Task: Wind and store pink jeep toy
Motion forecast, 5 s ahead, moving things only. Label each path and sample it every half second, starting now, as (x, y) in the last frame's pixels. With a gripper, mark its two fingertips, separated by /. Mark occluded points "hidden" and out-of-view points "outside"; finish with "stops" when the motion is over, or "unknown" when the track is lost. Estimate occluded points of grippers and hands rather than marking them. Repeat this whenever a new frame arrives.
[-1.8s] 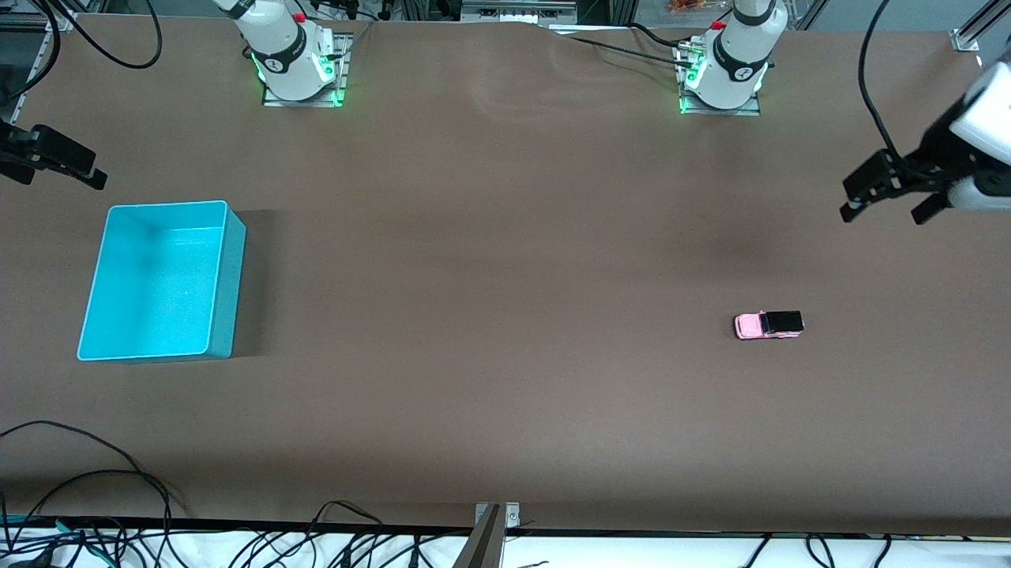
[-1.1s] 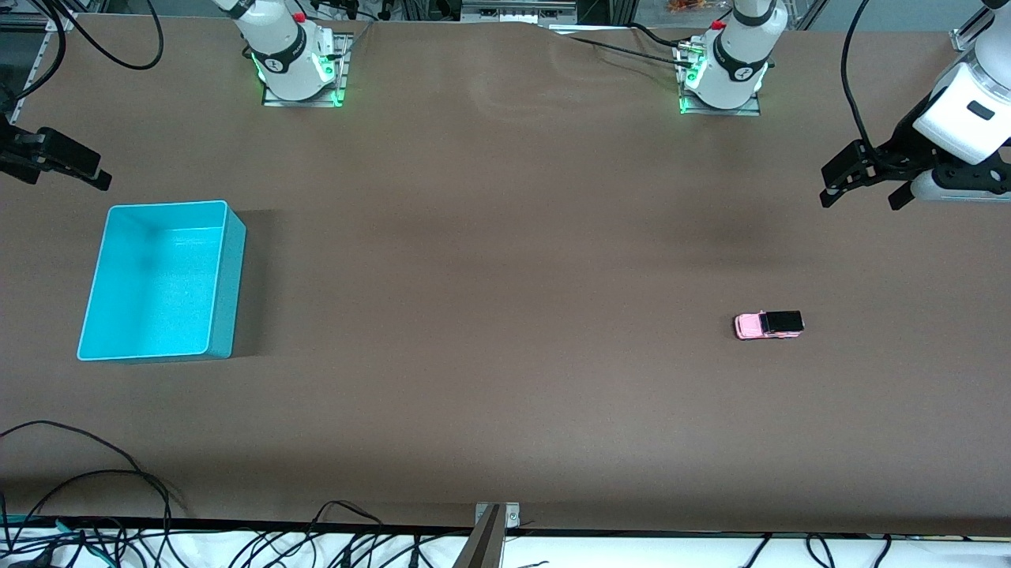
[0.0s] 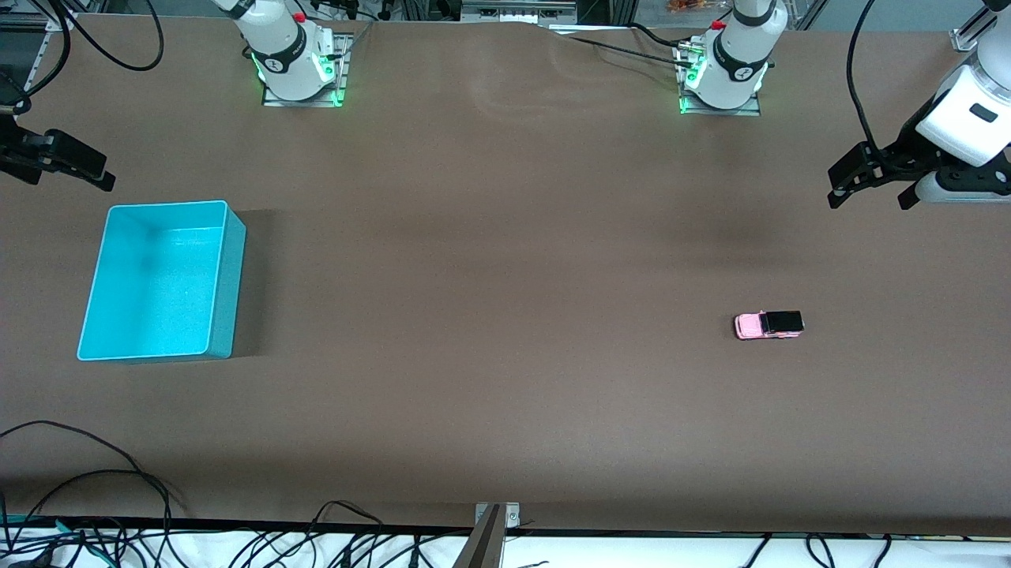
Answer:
robot's left gripper: (834, 201)/(897, 203) (834, 202)/(897, 204) (834, 202)/(897, 204) (834, 203)/(897, 204) (829, 200)/(891, 201) (818, 207)/(878, 208) (802, 232)/(859, 232) (778, 262)/(829, 263) (766, 277)/(813, 279) (760, 280)/(805, 295) (763, 279)/(798, 308)

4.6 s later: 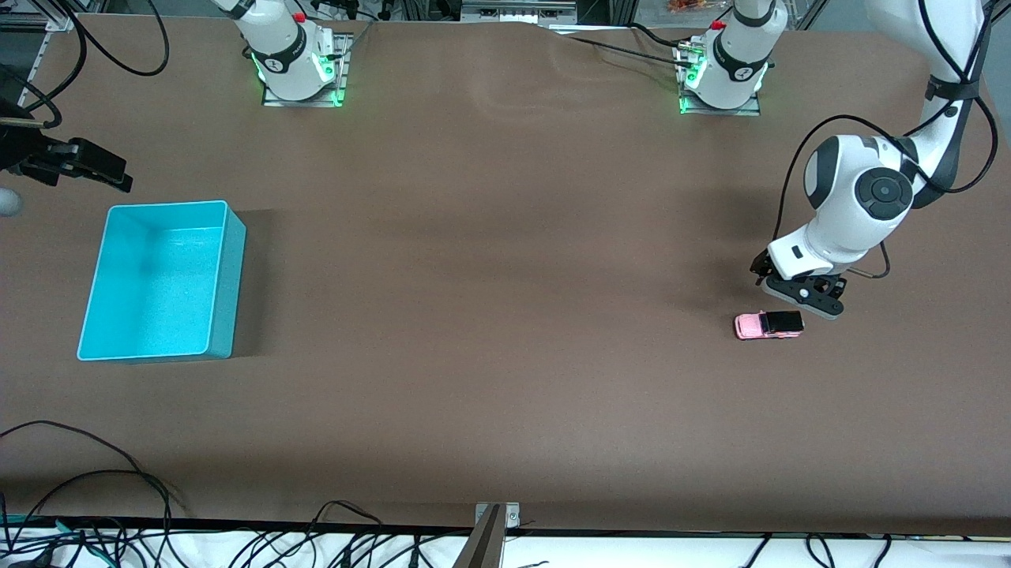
pink toy jeep: (769, 325) (769, 325) (769, 325) (769, 325) (769, 325) (768, 324) (761, 322) (749, 319) (733, 312) (729, 310) (741, 312)
robot's left gripper: (760, 281)/(803, 300) (761, 280)/(790, 313) (760, 290)/(780, 327) (766, 296)/(784, 335) (769, 297)/(783, 336) (767, 300)/(778, 338) (767, 312)/(772, 333) (750, 309)/(754, 330) (728, 301)/(730, 322) (728, 300)/(730, 322) (741, 301)/(744, 322)

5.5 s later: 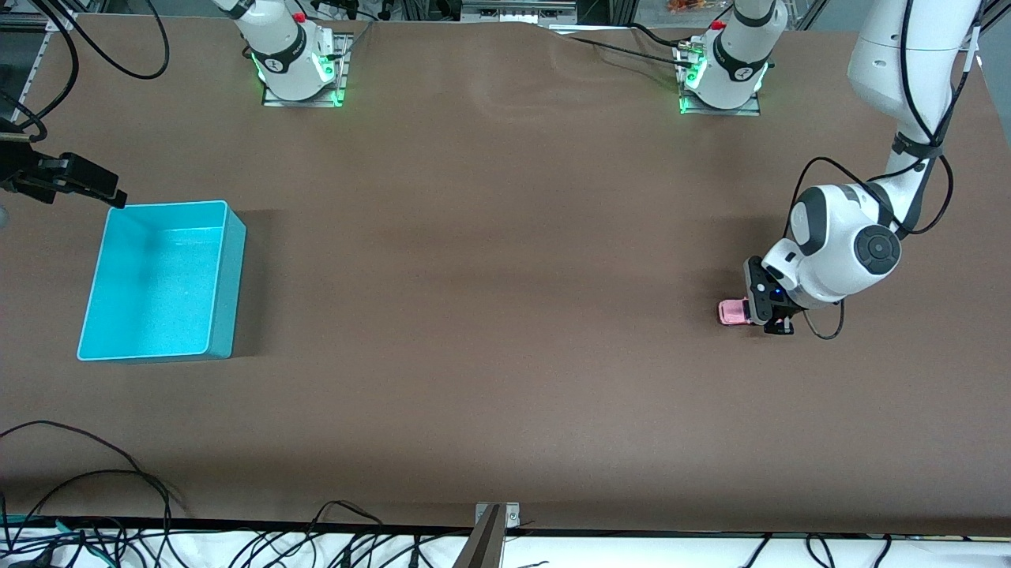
pink toy jeep: (752, 312) (774, 311) (796, 309) (819, 307) (836, 306) (821, 306) (765, 306) (652, 303) (539, 300) (445, 297) (357, 294)
robot's left gripper: (755, 301)/(758, 322) (775, 302)/(778, 323) (798, 302)/(800, 323) (827, 300)/(831, 321) (838, 298)/(842, 319) (828, 287)/(836, 325) (845, 287)/(854, 330) (869, 300)/(891, 345) (871, 294)/(905, 339) (878, 272)/(927, 312) (888, 247)/(944, 282)
robot's right gripper: (56, 197)/(120, 201) (55, 198)/(120, 202) (55, 200)/(120, 204) (55, 201)/(119, 206) (54, 204)/(119, 209) (62, 216)/(125, 220) (57, 218)/(120, 223) (54, 218)/(117, 223) (52, 220)/(116, 225) (53, 224)/(116, 229) (63, 231)/(125, 236)

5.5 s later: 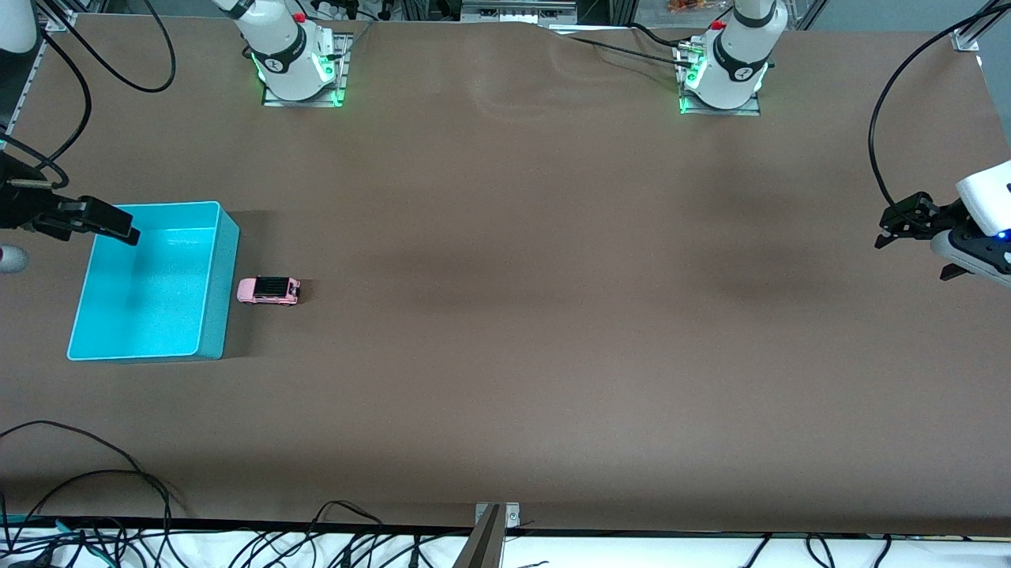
pink toy jeep: (269, 290) (269, 290) (269, 290) (269, 290) (269, 290) (269, 290) (269, 290) (269, 290) (269, 290) (264, 288) (235, 278)
robot's left gripper: (880, 243)/(939, 272) (854, 230)/(918, 245) (852, 224)/(919, 238) (846, 225)/(912, 234) (833, 224)/(898, 225) (830, 222)/(894, 218) (842, 213)/(908, 208) (858, 207)/(925, 200) stops
robot's right gripper: (72, 234)/(133, 238) (84, 246)/(145, 249) (99, 255)/(158, 257) (142, 272)/(197, 272) (203, 278)/(254, 270) (224, 284)/(265, 257) (244, 290)/(272, 255) (259, 295)/(279, 258) (259, 302)/(275, 268) (271, 302)/(281, 282) (223, 289)/(235, 267)

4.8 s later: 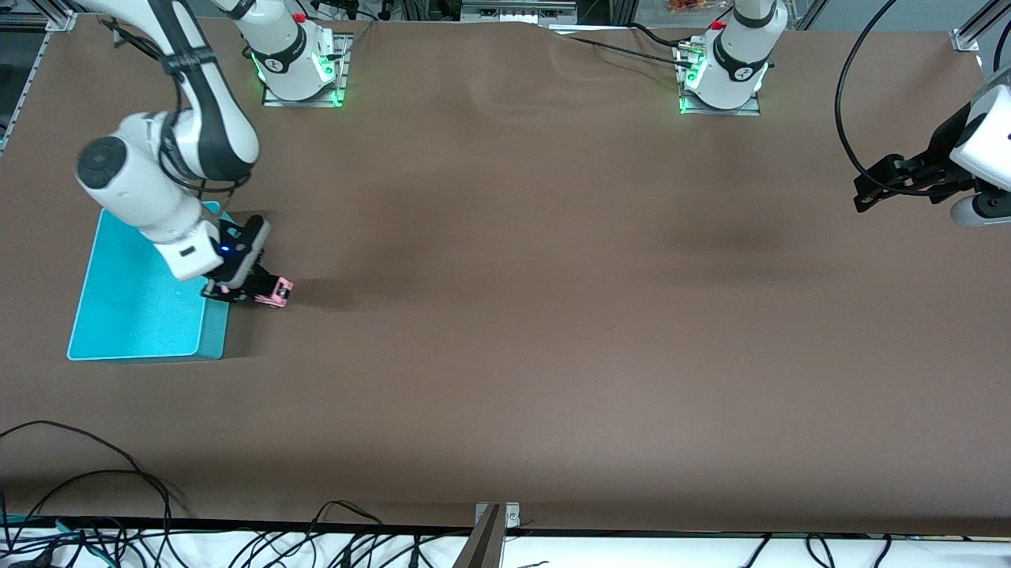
pink toy jeep: (261, 287) (205, 270) (165, 258) (163, 254) (170, 252) stops
robot's right gripper: (251, 297)/(262, 276) (183, 276)/(196, 254) (150, 268)/(161, 246) (158, 265)/(165, 243) (166, 262)/(170, 241) (167, 258)/(170, 238) (172, 261)/(175, 240) (162, 265)/(167, 233) (158, 268)/(174, 236) (171, 282)/(199, 253) (168, 277)/(203, 258)

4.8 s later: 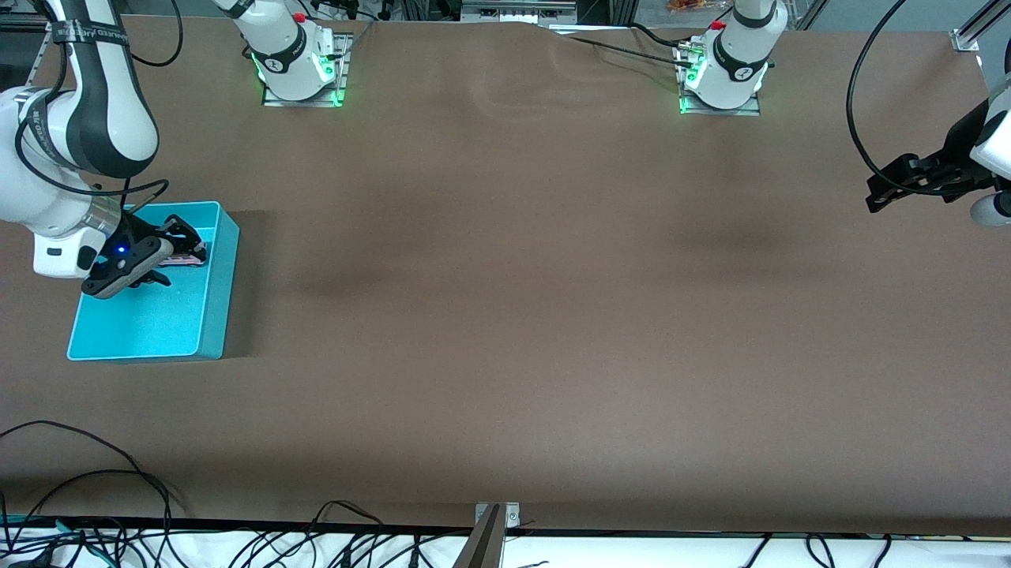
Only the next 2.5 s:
robot's right gripper: (168, 281)/(201, 257) (151, 278)/(195, 265) (139, 252)/(189, 250) (97, 229)/(156, 228) (83, 221)/(144, 221) (71, 210)/(134, 212)

